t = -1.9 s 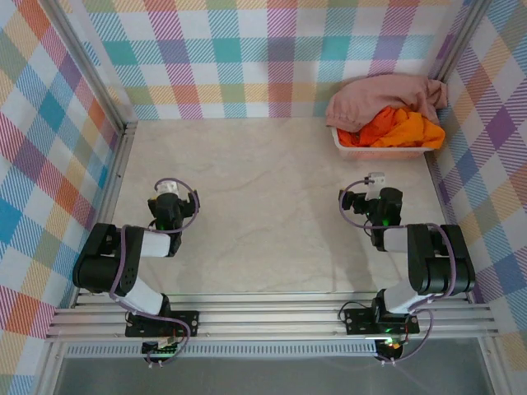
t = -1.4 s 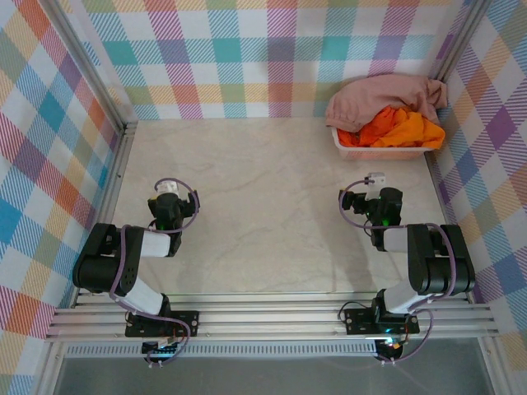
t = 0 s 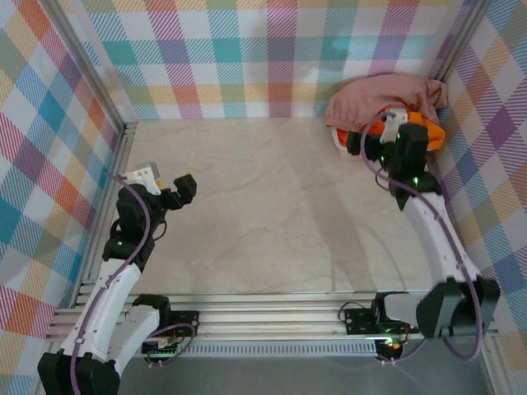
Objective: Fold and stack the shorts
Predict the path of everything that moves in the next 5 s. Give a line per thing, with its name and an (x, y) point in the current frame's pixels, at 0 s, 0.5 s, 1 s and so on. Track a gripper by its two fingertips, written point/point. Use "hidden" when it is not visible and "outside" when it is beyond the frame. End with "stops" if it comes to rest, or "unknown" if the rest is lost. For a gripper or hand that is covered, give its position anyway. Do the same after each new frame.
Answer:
pink shorts: (385, 100) (385, 100) (385, 100) (385, 100) (386, 100) (383, 93) (336, 70) (238, 125) (249, 163) (259, 200) (257, 199)
robot's left gripper: (161, 182)/(188, 175) (185, 203)/(207, 197) (186, 205)/(207, 199) (185, 208)/(207, 201) (184, 207)/(207, 200) (184, 207)/(206, 199) (184, 206)/(205, 198) (181, 200)/(202, 192) (181, 201)/(202, 192) (197, 207)/(217, 195) (206, 188)/(225, 174)
robot's right gripper: (354, 133)/(385, 134) (350, 112)/(374, 118) (352, 115)/(369, 121) (353, 116)/(361, 119) (356, 116)/(356, 116) (362, 66)/(362, 67) (312, 28)/(312, 28) (257, 63)/(257, 63) (292, 192)/(297, 191) (305, 198)/(324, 195) (280, 228)/(302, 220)

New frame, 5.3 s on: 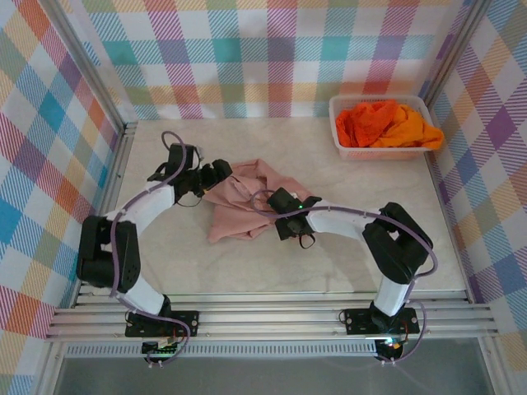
pink shorts: (256, 199) (254, 203) (245, 201) (236, 199) stops
robot's left gripper: (214, 184)/(230, 172) (226, 193)/(226, 193) (211, 145)/(212, 145) (243, 223)/(253, 224) (202, 182)/(227, 174) (197, 218)/(218, 202) (199, 228)/(219, 213) stops
robot's right gripper: (285, 230)/(302, 224) (305, 212)/(305, 212) (310, 132)/(311, 132) (305, 126)/(315, 128) (287, 171)/(306, 174) (286, 222)/(301, 225) (282, 223)/(291, 227) (280, 223)/(289, 229) (277, 220)/(285, 227) (280, 224)/(286, 230) (285, 226)/(286, 226)

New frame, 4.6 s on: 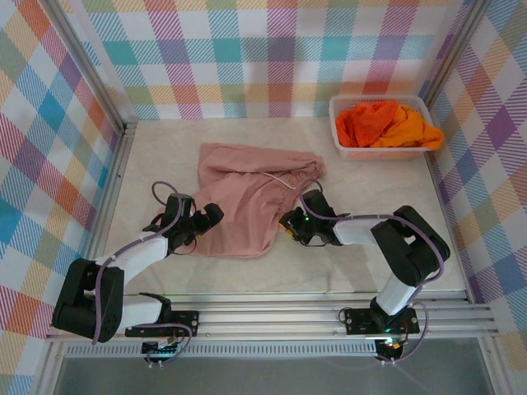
pink shorts: (236, 202) (237, 202) (249, 209) (261, 216) (269, 221) (267, 220) (259, 220) (259, 223) (259, 223) (259, 223) (258, 213)
robot's left gripper: (198, 229)/(218, 214) (194, 225)/(214, 209) (190, 195)/(211, 178) (217, 169)/(234, 158) (230, 164)/(240, 158) (230, 157)/(230, 156) (208, 117)/(212, 114) (203, 141)/(224, 127) (212, 181)/(231, 166) (212, 186)/(230, 172) (207, 172)/(225, 158)
robot's right gripper: (280, 224)/(285, 229) (290, 222)/(290, 222) (328, 236)/(328, 237) (336, 247)/(337, 247) (337, 246)/(338, 246) (338, 247)/(338, 247) (341, 254)/(341, 254) (325, 223)/(345, 229) (291, 177)/(313, 182) (288, 175)/(307, 182) (291, 155)/(309, 163)

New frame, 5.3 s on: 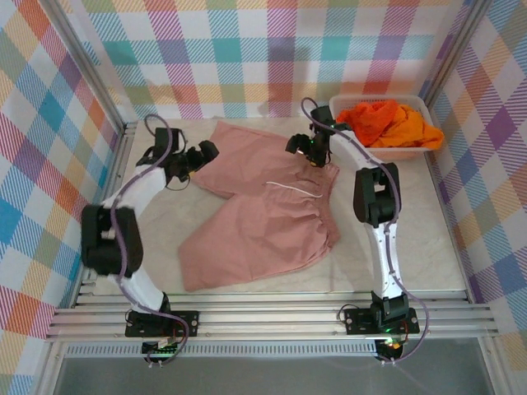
robot's left gripper: (194, 169)/(214, 153) (197, 221)/(219, 211) (215, 222)/(218, 222) (241, 208)/(241, 208) (263, 235)/(285, 244) (213, 211)/(239, 202) (218, 240)/(234, 232) (204, 214)/(204, 214) (178, 223)/(207, 212) (199, 220)/(221, 205) (201, 179)/(221, 162)
robot's right gripper: (289, 152)/(308, 161) (284, 156)/(306, 163) (297, 198)/(319, 205) (301, 206)/(323, 214) (309, 208)/(330, 219) (299, 204)/(320, 213) (276, 206)/(298, 211) (270, 205)/(290, 214) (265, 201)/(285, 211) (271, 190)/(293, 198) (285, 208)/(309, 216)

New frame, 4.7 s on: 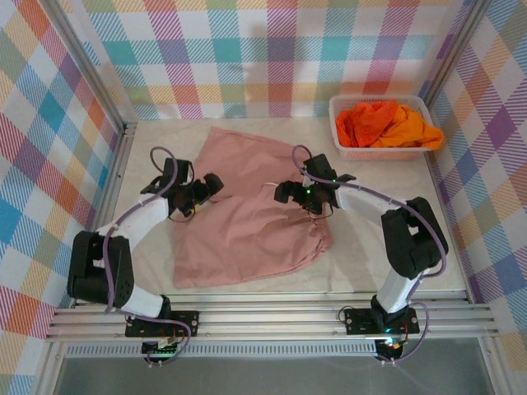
pink shorts: (249, 209) (248, 209) (246, 209) (241, 208) (241, 208) (241, 208) (241, 207) (240, 201) (239, 201) (242, 205) (242, 207)
robot's left gripper: (198, 204)/(218, 187) (207, 175)/(226, 159) (210, 171)/(228, 155) (200, 164)/(216, 147) (173, 164)/(195, 148) (168, 224)/(188, 209) (185, 217)/(185, 217) (158, 202)/(180, 189) (190, 204)/(211, 187) (214, 171)/(232, 155) (230, 155)/(248, 141)
robot's right gripper: (278, 198)/(300, 206) (290, 215)/(314, 222) (291, 223)/(315, 230) (290, 231)/(314, 239) (277, 184)/(301, 191) (281, 167)/(304, 175) (281, 171)/(303, 179) (285, 161)/(307, 170) (278, 166)/(300, 175) (280, 220)/(302, 228) (282, 217)/(305, 226)

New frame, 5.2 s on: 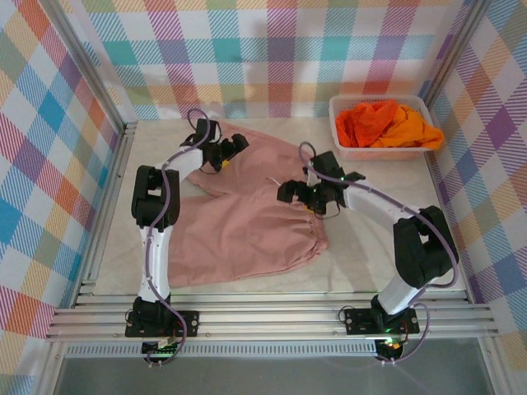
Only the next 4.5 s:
pink shorts: (242, 207) (232, 203) (243, 193) (250, 191) (249, 191) (249, 191) (249, 191) (248, 188) (247, 180) (246, 176)
robot's left gripper: (228, 160)/(245, 146) (205, 159)/(220, 143) (197, 158)/(212, 141) (187, 204)/(206, 184) (186, 260)/(202, 240) (192, 274)/(205, 262) (198, 265)/(201, 262) (199, 258)/(199, 257) (181, 231)/(181, 231) (166, 210)/(166, 210)
robot's right gripper: (281, 198)/(304, 207) (281, 163)/(303, 172) (288, 145)/(309, 155) (290, 138)/(311, 150) (299, 156)/(322, 166) (318, 209)/(341, 217) (322, 212)/(338, 219) (324, 210)/(326, 212) (325, 198)/(326, 199) (327, 192)/(328, 192)

